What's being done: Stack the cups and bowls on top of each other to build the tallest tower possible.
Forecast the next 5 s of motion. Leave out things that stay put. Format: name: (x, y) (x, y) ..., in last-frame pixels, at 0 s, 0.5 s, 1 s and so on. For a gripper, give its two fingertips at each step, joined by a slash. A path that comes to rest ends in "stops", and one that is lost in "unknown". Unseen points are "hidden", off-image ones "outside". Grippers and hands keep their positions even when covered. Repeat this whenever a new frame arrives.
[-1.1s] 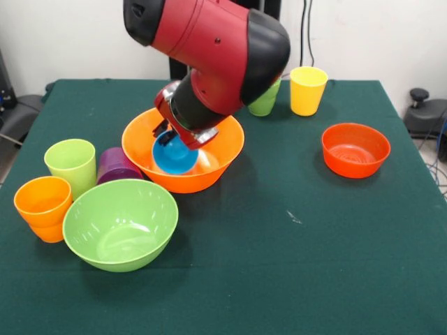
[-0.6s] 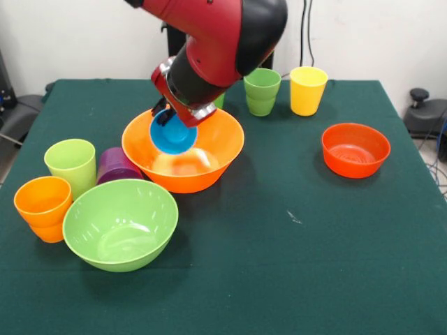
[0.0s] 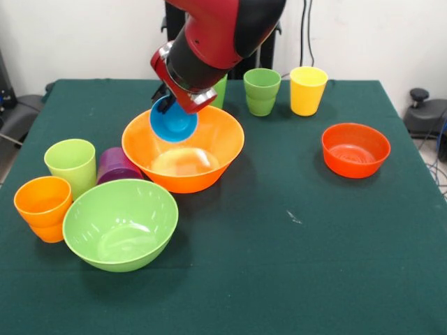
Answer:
blue cup: (174, 119) (173, 117) (172, 127) (170, 135) (171, 138) (170, 144) (171, 150) (170, 150) (168, 137) (163, 116) (153, 102)
gripper: (157, 108)/(157, 108) (157, 105)/(157, 105) (154, 118)/(154, 118) (152, 127)/(152, 127) (152, 130)/(152, 130) (151, 137)/(151, 137) (151, 144)/(151, 144) (150, 145)/(150, 145) (148, 134)/(148, 134) (142, 108)/(142, 108) (132, 92)/(132, 92)

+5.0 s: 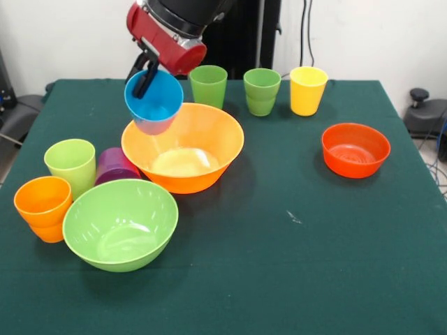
blue cup: (154, 102) (148, 102) (144, 103) (144, 107) (139, 104) (148, 101) (160, 104) (161, 110) (158, 114) (154, 113) (147, 104)
gripper: (132, 92)/(132, 92) (126, 92)/(126, 92) (121, 92)/(121, 92) (121, 97)/(121, 97) (118, 93)/(118, 93) (131, 91)/(131, 91) (144, 96)/(144, 96) (145, 102)/(145, 102) (141, 106)/(141, 106) (136, 104)/(136, 104) (128, 93)/(128, 93)

